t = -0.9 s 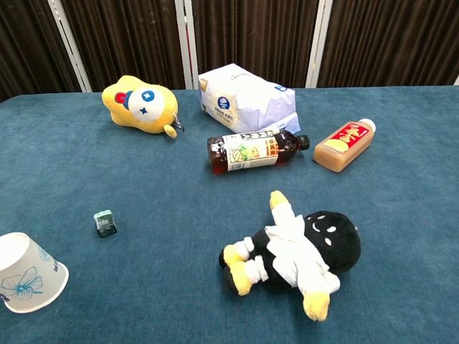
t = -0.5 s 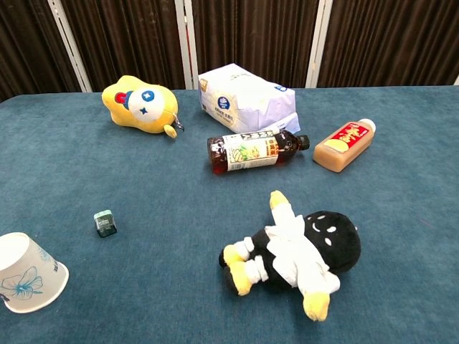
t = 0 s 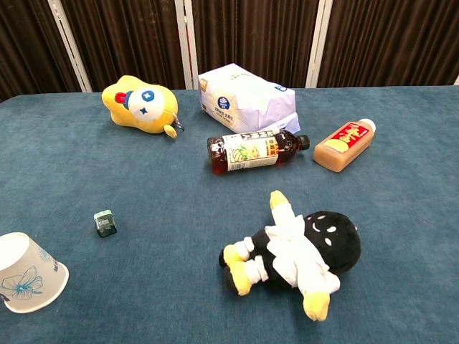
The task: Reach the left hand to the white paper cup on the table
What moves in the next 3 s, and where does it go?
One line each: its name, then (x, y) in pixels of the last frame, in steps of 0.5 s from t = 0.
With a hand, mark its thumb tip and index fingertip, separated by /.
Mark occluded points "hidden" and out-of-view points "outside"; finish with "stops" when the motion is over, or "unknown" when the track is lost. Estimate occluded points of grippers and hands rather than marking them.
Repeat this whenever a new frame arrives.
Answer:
white paper cup with flower print: (29, 272) (29, 272) (30, 268) (48, 234) (80, 204) (100, 210) (101, 213)
left robot hand: outside (0, 269)/(24, 184) (9, 272)/(33, 218) (34, 240)/(55, 200) (71, 209)/(85, 173) (83, 219)/(104, 165) (69, 230)/(104, 146)

